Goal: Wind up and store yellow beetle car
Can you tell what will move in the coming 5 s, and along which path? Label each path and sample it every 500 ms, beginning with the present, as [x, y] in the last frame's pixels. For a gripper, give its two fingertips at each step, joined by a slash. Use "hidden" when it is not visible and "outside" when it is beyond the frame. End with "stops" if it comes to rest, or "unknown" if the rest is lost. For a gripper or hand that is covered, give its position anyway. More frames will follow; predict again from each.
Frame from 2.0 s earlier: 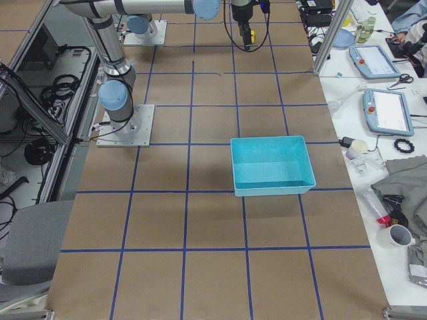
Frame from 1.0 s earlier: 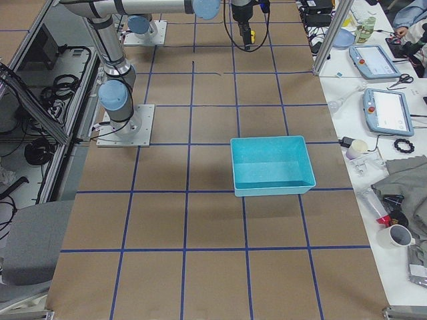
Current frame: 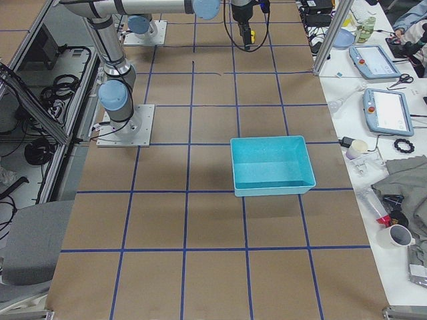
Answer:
robot's left gripper: outside outside outside outside [237, 1]/[250, 5] [241, 15]/[255, 17] [245, 26]/[258, 27] [246, 35]/[259, 36] [245, 35]/[258, 37] [245, 36]/[257, 38] [249, 38]/[255, 38]

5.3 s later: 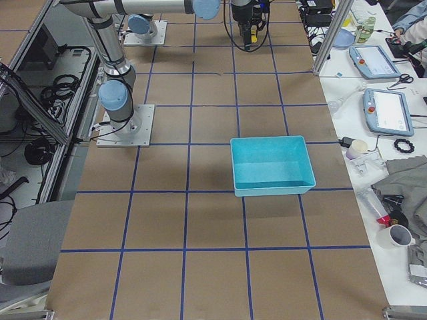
yellow beetle toy car: [253, 37] [253, 39] [253, 41] [253, 42] [252, 37] [251, 30] [250, 26] [249, 25] [248, 47] [246, 80] [245, 106]
robot's left gripper: [250, 38]/[257, 39] [251, 44]/[258, 44] [250, 45]/[257, 46] [250, 43]/[256, 43] [250, 38]/[256, 38] [249, 32]/[255, 33] [247, 27]/[254, 27] [246, 23]/[254, 24] [246, 15]/[259, 17] outside/[262, 0] outside

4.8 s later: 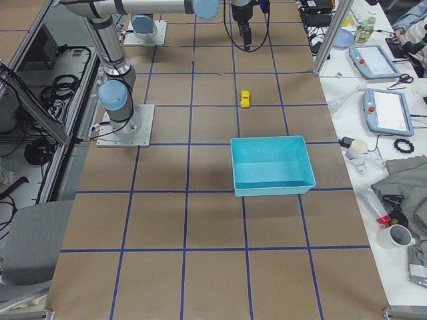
yellow beetle toy car: [245, 99] [244, 117] [244, 134] [244, 134] [244, 134] [244, 134] [244, 134] [247, 131] [259, 123] [257, 151] [254, 168]
robot's right gripper: [243, 37]/[248, 51] [243, 39]/[248, 52] [242, 57]/[255, 69] [243, 95]/[262, 100] [240, 123]/[259, 124] [234, 130]/[252, 131] [234, 133]/[248, 134] [241, 129]/[249, 129] [255, 119]/[265, 119] [253, 151]/[262, 152] [249, 166]/[258, 167]

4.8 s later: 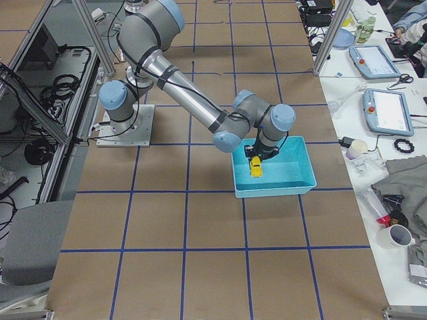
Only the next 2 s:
robot's right gripper: [250, 161]/[259, 161] [247, 168]/[256, 168] [245, 151]/[265, 154] [245, 92]/[264, 99] [240, 52]/[254, 62]

